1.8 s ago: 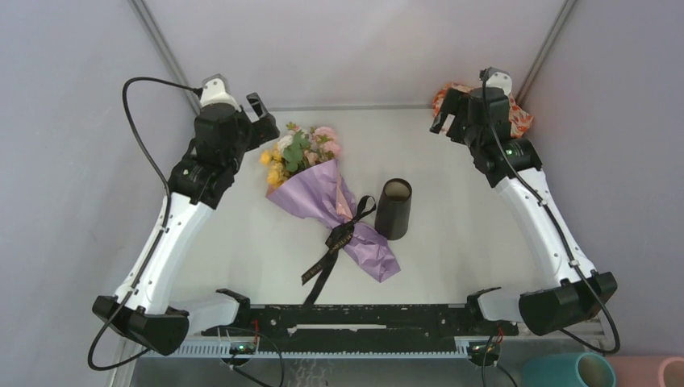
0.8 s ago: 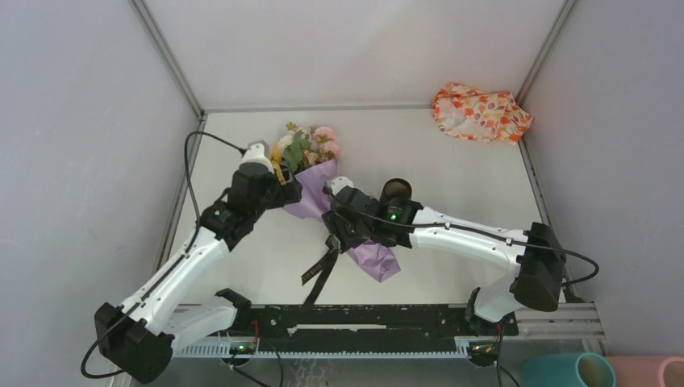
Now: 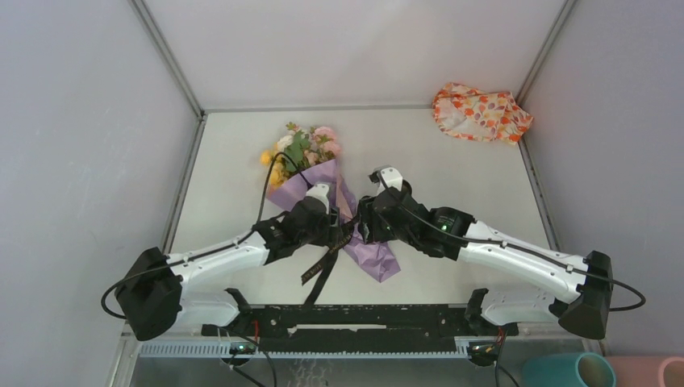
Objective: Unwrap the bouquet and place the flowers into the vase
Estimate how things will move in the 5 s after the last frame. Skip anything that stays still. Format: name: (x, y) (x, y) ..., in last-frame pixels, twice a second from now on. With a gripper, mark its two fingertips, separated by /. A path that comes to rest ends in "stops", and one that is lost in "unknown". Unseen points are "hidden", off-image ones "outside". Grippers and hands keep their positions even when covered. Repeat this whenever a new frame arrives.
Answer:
bunch of flowers: (307, 159) (307, 159) (307, 159) (307, 159) (303, 157) (302, 154) (301, 151) stops
purple wrapping paper: (333, 214) (333, 214) (333, 214) (333, 214) (320, 219) (306, 219) (293, 219) (293, 218) (285, 217) stops
black ribbon: (337, 244) (337, 244) (337, 244) (337, 244) (327, 242) (313, 239) (299, 237) (296, 238) (294, 236) (293, 234) (293, 230)
robot's left gripper: (325, 230)/(341, 233) (328, 241)/(344, 245) (332, 246)/(342, 250) (334, 245)/(334, 245) (328, 224)/(328, 224) (304, 210)/(304, 210) (299, 210)/(299, 210) (293, 219)/(293, 219) (284, 220)/(284, 220) (285, 223)/(285, 223) (298, 217)/(298, 217)
robot's right gripper: (360, 227)/(377, 222) (361, 228)/(378, 223) (361, 228)/(378, 223) (359, 227)/(376, 222) (353, 235)/(369, 230) (337, 265)/(352, 255) (325, 251)/(340, 243) (312, 238)/(324, 233) (306, 223)/(317, 219) (285, 213)/(300, 209) (287, 219)/(290, 218)

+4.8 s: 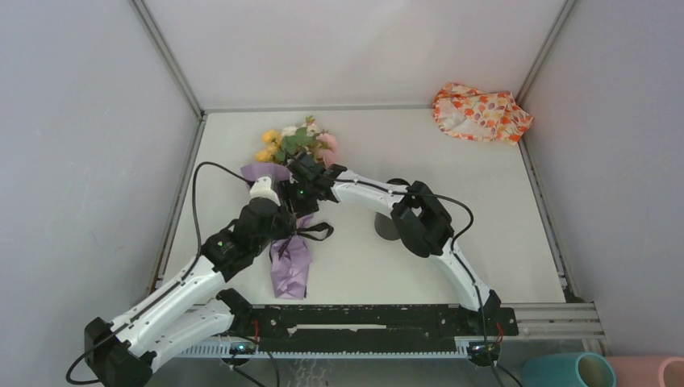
bunch of flowers: (297, 149) (303, 143) (309, 137) (315, 131) (315, 129) stops
purple wrapping paper: (281, 218) (291, 210) (301, 201) (311, 193) (317, 196) (320, 193) (324, 188) stops
black ribbon: (293, 233) (292, 224) (291, 215) (291, 206) (296, 216) (298, 216) (300, 212) stops
robot's left gripper: (294, 217)/(294, 217) (294, 210)/(294, 210) (254, 178)/(254, 178) (199, 192)/(199, 192) (224, 203)/(224, 203) (229, 211)/(229, 211) stops
robot's right gripper: (281, 220)/(296, 217) (296, 213)/(296, 213) (325, 195)/(325, 195) (327, 189)/(327, 189) (318, 182)/(330, 179) (304, 215)/(314, 208) (316, 202)/(326, 197) (318, 193)/(328, 187) (323, 190)/(332, 185) (319, 199)/(327, 194) (327, 198)/(328, 197)

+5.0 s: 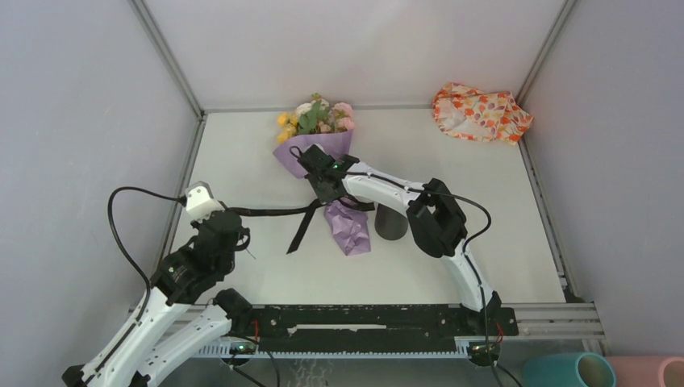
purple wrapping paper: (326, 184) (326, 184) (324, 186) (322, 187) (322, 187) (322, 187) (322, 187) (323, 187) (325, 187) (311, 190) (307, 192)
black ribbon: (301, 211) (306, 210) (324, 200) (327, 200) (316, 206) (316, 206) (316, 206) (317, 207) (317, 207) (310, 210) (308, 213)
robot's left gripper: (233, 213)/(233, 213) (235, 213)/(235, 213) (215, 224)/(215, 224) (215, 221)/(236, 208) (293, 203)/(301, 201) (326, 202)/(330, 201) (320, 201)/(328, 200) (321, 200)/(328, 200) (332, 204)/(332, 204) (311, 205)/(311, 205) (305, 209)/(305, 209)
robot's right gripper: (327, 197)/(327, 197) (330, 181)/(330, 181) (389, 118)/(389, 118) (397, 131)/(411, 131) (368, 132)/(386, 130) (349, 150)/(366, 147) (345, 155)/(361, 152) (344, 162)/(360, 158) (337, 171)/(352, 167) (325, 182)/(338, 178) (316, 207)/(326, 203)

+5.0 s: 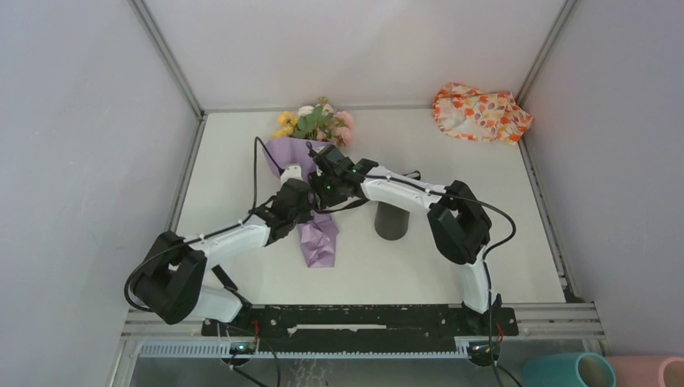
purple wrapping paper: (307, 192) (305, 194) (305, 195) (306, 194) (314, 189) (322, 184) (326, 182) (327, 184) stops
black ribbon: (308, 213) (307, 213) (307, 212) (307, 211) (306, 210) (305, 208) (297, 207) (282, 207) (278, 215) stops
robot's left gripper: (305, 209)/(305, 209) (304, 211)/(304, 211) (304, 212)/(304, 212) (304, 214)/(304, 214) (304, 214)/(304, 214) (308, 206)/(308, 206) (281, 209)/(281, 209) (258, 207)/(258, 207) (192, 160)/(192, 160) (182, 161)/(187, 155) (281, 175)/(293, 170)
robot's right gripper: (316, 207)/(326, 204) (315, 211)/(324, 207) (308, 200)/(318, 197) (308, 208)/(317, 206) (316, 205)/(316, 205) (336, 191)/(336, 191) (347, 189)/(347, 189) (347, 191)/(347, 191) (347, 192)/(347, 192) (346, 191)/(348, 191) (346, 155)/(362, 153)

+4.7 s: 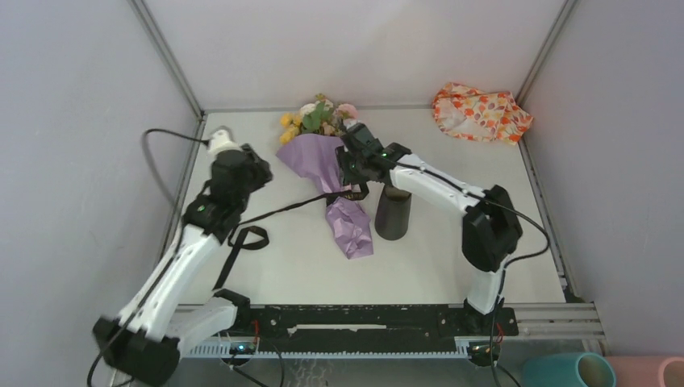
purple wrapping paper: (330, 187) (330, 187) (330, 187) (330, 187) (328, 187) (315, 188) (302, 189) (293, 189) stops
black ribbon: (278, 220) (278, 220) (278, 220) (278, 220) (277, 220) (270, 217) (264, 214) (258, 207) (255, 214) (256, 227) (258, 228)
robot's left gripper: (253, 169)/(265, 163) (297, 172)/(309, 169) (315, 179)/(326, 181) (323, 194)/(333, 197) (315, 198)/(326, 201) (320, 202)/(320, 202) (306, 179)/(306, 179) (272, 142)/(272, 142) (187, 147)/(189, 145) (181, 176)/(188, 169) (257, 196)/(268, 190)
robot's right gripper: (343, 179)/(352, 177) (350, 154)/(366, 151) (351, 160)/(367, 157) (351, 164)/(367, 161) (350, 165)/(366, 163) (349, 167)/(365, 164) (348, 169)/(364, 166) (345, 170)/(361, 168) (338, 175)/(354, 171) (322, 191)/(337, 187) (304, 229)/(318, 223)

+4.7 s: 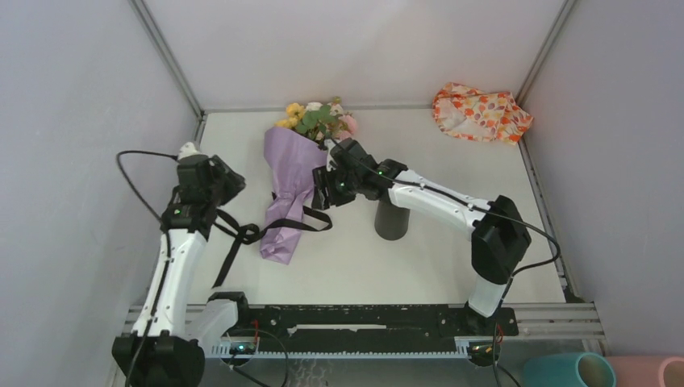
black ribbon: (258, 228) (258, 228) (258, 231) (261, 238) (267, 242) stops
robot's left gripper: (231, 186)/(242, 178) (254, 196)/(264, 190) (252, 196)/(262, 190) (255, 196)/(266, 189) (279, 199)/(291, 194) (293, 194)/(307, 191) (300, 193)/(314, 193) (297, 191)/(312, 192) (299, 181)/(316, 183) (302, 188)/(315, 191) (282, 185)/(282, 185)
robot's right gripper: (312, 207)/(326, 202) (302, 232)/(315, 226) (301, 229)/(313, 223) (312, 249)/(313, 248) (327, 249)/(334, 245) (342, 203)/(356, 198) (345, 210)/(358, 205) (346, 208)/(359, 203) (349, 207)/(362, 203) stops

